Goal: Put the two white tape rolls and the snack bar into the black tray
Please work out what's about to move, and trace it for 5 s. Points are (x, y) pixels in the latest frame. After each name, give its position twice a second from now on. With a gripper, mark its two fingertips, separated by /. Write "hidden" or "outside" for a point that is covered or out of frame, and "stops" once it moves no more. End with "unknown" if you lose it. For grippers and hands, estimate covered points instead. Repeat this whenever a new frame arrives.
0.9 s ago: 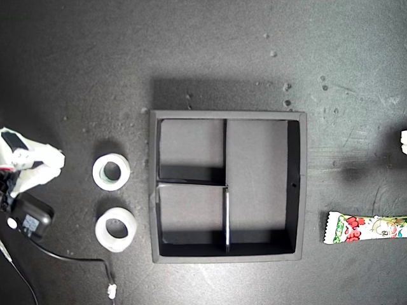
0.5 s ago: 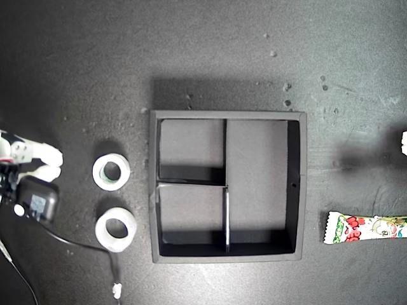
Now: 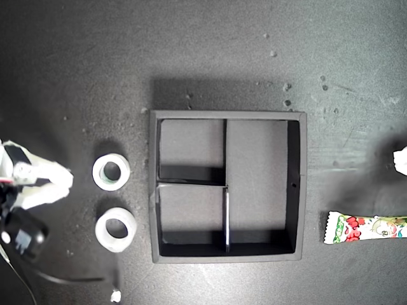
white tape roll with green core: (111, 172) (111, 172) (111, 172) (111, 172) (117, 174) (127, 178) (144, 193) (169, 218) (182, 228) (183, 232) (183, 232)
left gripper: (71, 179)/(67, 190) (101, 196)/(89, 211) (104, 180)/(85, 200) (111, 175)/(89, 194) (121, 178)/(101, 193) (130, 181)/(114, 190) (147, 194)/(136, 200) (179, 219)/(164, 225) (203, 229)/(182, 233) (174, 227)/(157, 233) (108, 219)/(98, 229)
right gripper: (394, 156)/(396, 166) (387, 147)/(387, 159) (384, 147)/(384, 159) (383, 148)/(383, 159) (383, 147)/(383, 158) (383, 144)/(382, 154) (383, 142)/(382, 152) outside (358, 210)/(370, 252) (363, 217)/(374, 256) (371, 217)/(378, 240)

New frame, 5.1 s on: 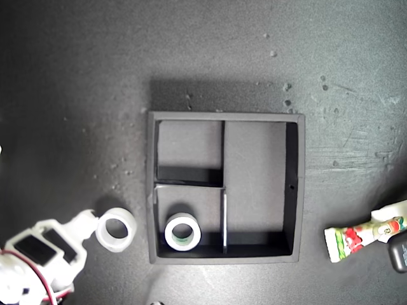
translucent white tape roll: (116, 229) (116, 229) (113, 228) (113, 215) (149, 190) hidden hidden (181, 161) stops
snack bar in colorful wrapper: (389, 227) (393, 226) (384, 215) (361, 200) (321, 171) (309, 185) (296, 194) (275, 182) (265, 177) stops
left gripper: (95, 218)/(86, 229) (109, 229)/(91, 241) (115, 228)/(101, 240) (114, 216)/(104, 225) (155, 190)/(141, 195) (183, 178)/(161, 171) (190, 169)/(165, 156) (115, 168)/(101, 175) (69, 190)/(63, 203) (73, 181)/(68, 193) (73, 184)/(68, 196)
right gripper: (373, 217)/(378, 236) (381, 216)/(380, 233) (376, 210)/(375, 226) (348, 198)/(366, 214) (294, 180)/(313, 193) (283, 194)/(303, 205) (271, 199)/(294, 210) (252, 170)/(294, 190) (290, 148)/(321, 179) (377, 150)/(382, 165) (390, 144)/(390, 156)

